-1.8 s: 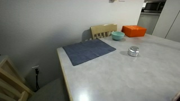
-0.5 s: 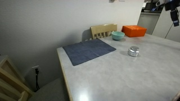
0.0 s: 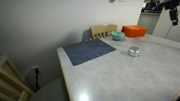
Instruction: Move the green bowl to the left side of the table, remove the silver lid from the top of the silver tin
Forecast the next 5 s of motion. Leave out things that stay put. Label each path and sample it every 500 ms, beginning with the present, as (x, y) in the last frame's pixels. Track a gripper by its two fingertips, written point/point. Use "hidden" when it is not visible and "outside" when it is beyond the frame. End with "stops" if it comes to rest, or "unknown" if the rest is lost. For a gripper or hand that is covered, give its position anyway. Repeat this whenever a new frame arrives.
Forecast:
gripper: (176, 22)/(175, 25) (162, 19)/(163, 22) (156, 21)/(159, 23) (143, 21)/(147, 24) (133, 23)/(138, 26) (130, 23)/(134, 27) (120, 28)/(122, 31) (117, 30)/(116, 32) (117, 33)/(115, 35) (116, 37)/(115, 39) (116, 37)/(115, 38)

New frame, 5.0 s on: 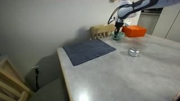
green bowl: (118, 35) (116, 35) (113, 36) (109, 32) (105, 33) (102, 35) (101, 38) (103, 43) (104, 42) stops
gripper: (116, 37)/(115, 38) (115, 36)/(115, 36) (112, 39)/(112, 39) (108, 38)/(108, 38) (104, 31)/(104, 32) (96, 29)/(96, 29) (104, 44)/(104, 44) (104, 45)/(104, 45) (104, 49)/(106, 52) (103, 43)/(105, 48) (99, 39)/(100, 44)

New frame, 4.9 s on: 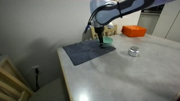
gripper: (100, 40)/(101, 45) (94, 31)/(95, 37) (96, 31)/(97, 37) (100, 28)/(98, 33) (100, 29)/(99, 33) (103, 29)/(98, 33) (104, 31)/(99, 35) (104, 32)/(99, 36) (103, 36)/(97, 39) (107, 34)/(100, 38) (115, 30)/(107, 33)

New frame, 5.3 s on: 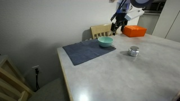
gripper: (121, 31)/(114, 35) (122, 32)/(114, 35) (128, 35)/(119, 38) (134, 38)/(124, 40) (142, 42)/(135, 46) (146, 42)/(142, 47) (142, 42)/(139, 46) (138, 43)/(134, 48) (137, 46)/(132, 49) (136, 45)/(130, 48) (138, 46)/(132, 48)

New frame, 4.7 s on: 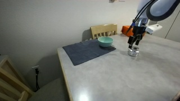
silver lid: (134, 49) (134, 49) (134, 49) (134, 49) (134, 47) (134, 46) (133, 52) (128, 58) (124, 59) stops
gripper: (136, 45)/(130, 48) (139, 46)/(132, 49) (138, 48)/(132, 49) (138, 48)/(133, 49) (138, 45)/(132, 48) (137, 41)/(131, 43) (137, 51)/(131, 54) (131, 57)/(127, 60) (126, 57)/(123, 60) (127, 54)/(122, 60) (126, 49)/(120, 55)

